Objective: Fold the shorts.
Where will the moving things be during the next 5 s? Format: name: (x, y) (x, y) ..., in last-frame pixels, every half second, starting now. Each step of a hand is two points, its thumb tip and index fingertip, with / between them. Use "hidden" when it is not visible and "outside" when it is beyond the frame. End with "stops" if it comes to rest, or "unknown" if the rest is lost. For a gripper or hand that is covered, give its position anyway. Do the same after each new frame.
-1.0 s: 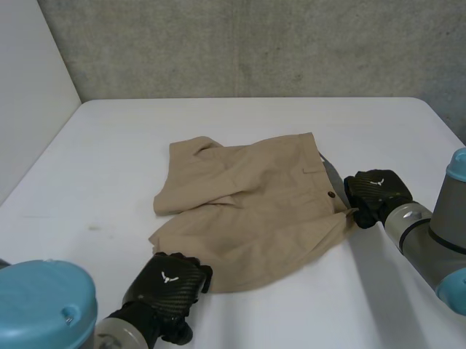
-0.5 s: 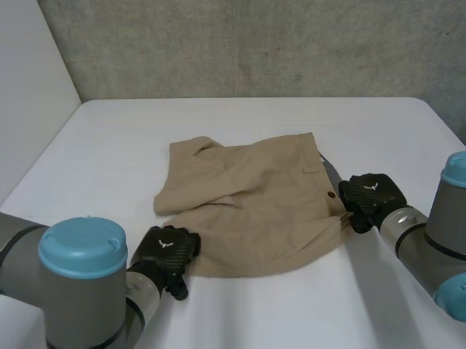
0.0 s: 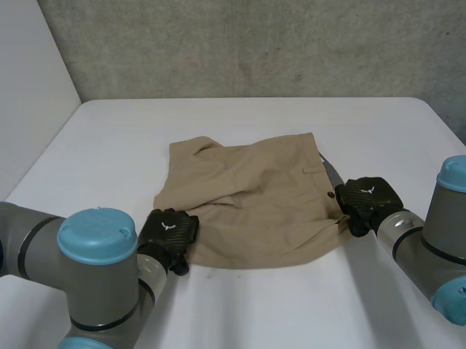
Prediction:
khaki shorts: (249, 203) (249, 201) (247, 212) (241, 236) (239, 230) (235, 203) (242, 197) (248, 177) (251, 182) (254, 200) (257, 218)
left black-gloved robot hand: (183, 271)/(192, 241) (171, 247)/(180, 228) (158, 237)/(167, 220) (155, 283)/(162, 268) (151, 260)/(154, 248) (111, 166)/(109, 153) (127, 145)/(127, 134) (127, 165)/(127, 154) (137, 178)/(137, 167) (151, 176)/(152, 165) (164, 175)/(166, 163)
right black-gloved robot hand: (351, 225)/(345, 213) (352, 226)/(345, 214) (356, 232)/(348, 223) (352, 246)/(343, 235) (360, 236)/(352, 225) (390, 183)/(381, 170) (369, 155)/(362, 142) (356, 156)/(351, 145) (350, 169)/(345, 158) (352, 181)/(346, 170) (354, 193)/(347, 182)

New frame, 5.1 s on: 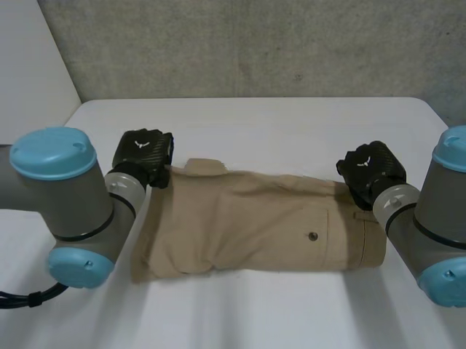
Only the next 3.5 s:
khaki shorts: (257, 222) (255, 236) (255, 240) (254, 214) (252, 204) stops
left black-gloved robot hand: (167, 174)/(169, 163) (145, 206)/(147, 195) (145, 228)/(149, 217) (179, 161)/(181, 150) (184, 149)/(187, 122) (181, 160)/(187, 96) (170, 216)/(177, 141) (170, 229)/(178, 156)
right black-gloved robot hand: (354, 195)/(347, 184) (368, 246)/(360, 235) (370, 257)/(361, 246) (340, 186)/(334, 175) (330, 158)/(324, 130) (346, 159)/(336, 98) (352, 245)/(340, 203) (349, 236)/(344, 220)

